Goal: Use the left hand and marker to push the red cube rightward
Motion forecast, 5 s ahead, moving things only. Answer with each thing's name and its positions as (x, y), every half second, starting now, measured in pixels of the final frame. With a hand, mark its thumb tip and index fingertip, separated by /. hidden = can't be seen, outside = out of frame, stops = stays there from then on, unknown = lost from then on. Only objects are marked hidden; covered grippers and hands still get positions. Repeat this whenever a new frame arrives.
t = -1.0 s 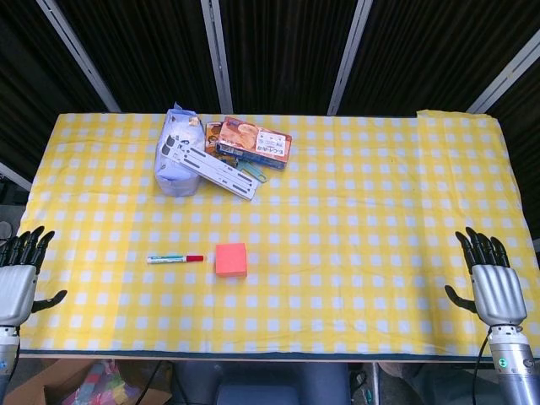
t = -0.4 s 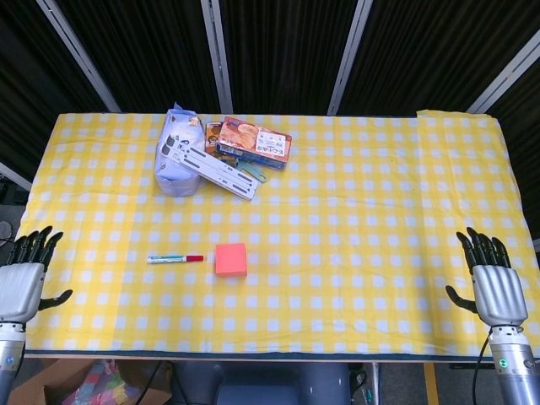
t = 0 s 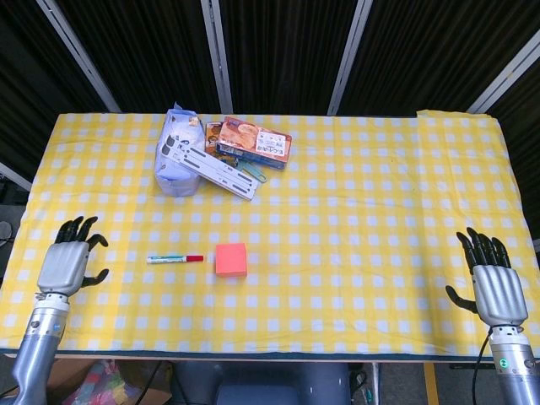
marker with red cap: (175, 259) (175, 259) (175, 259) (175, 260) (182, 260) (202, 258) (221, 255) (223, 257) (238, 260) (252, 261) (257, 260)
red cube: (231, 260) (231, 260) (231, 260) (231, 260) (231, 260) (244, 260) (265, 262) (270, 263) (279, 265) (294, 269) (299, 269)
left robot hand: (107, 270)/(106, 246) (157, 263)/(157, 246) (170, 262)/(170, 250) (170, 263)/(170, 254) (177, 263)/(177, 255) (197, 262)/(197, 254) (214, 259)/(214, 251) (217, 261)/(217, 252) (231, 263)/(232, 255) (245, 264)/(247, 256) (249, 263)/(251, 255)

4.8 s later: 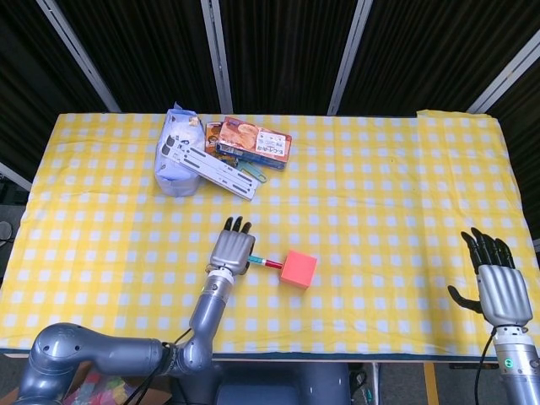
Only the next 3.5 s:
marker with red cap: (256, 260) (259, 261) (277, 263) (293, 268) (268, 258) (221, 243) (181, 243) (180, 245)
red cube: (299, 269) (300, 270) (317, 274) (334, 278) stops
left robot hand: (248, 263)/(250, 255) (252, 263)/(253, 255) (269, 266)/(272, 257) (285, 270)/(287, 261) (260, 260)/(262, 251) (213, 247)/(215, 239) (172, 247)/(173, 238) (162, 254)/(163, 226)

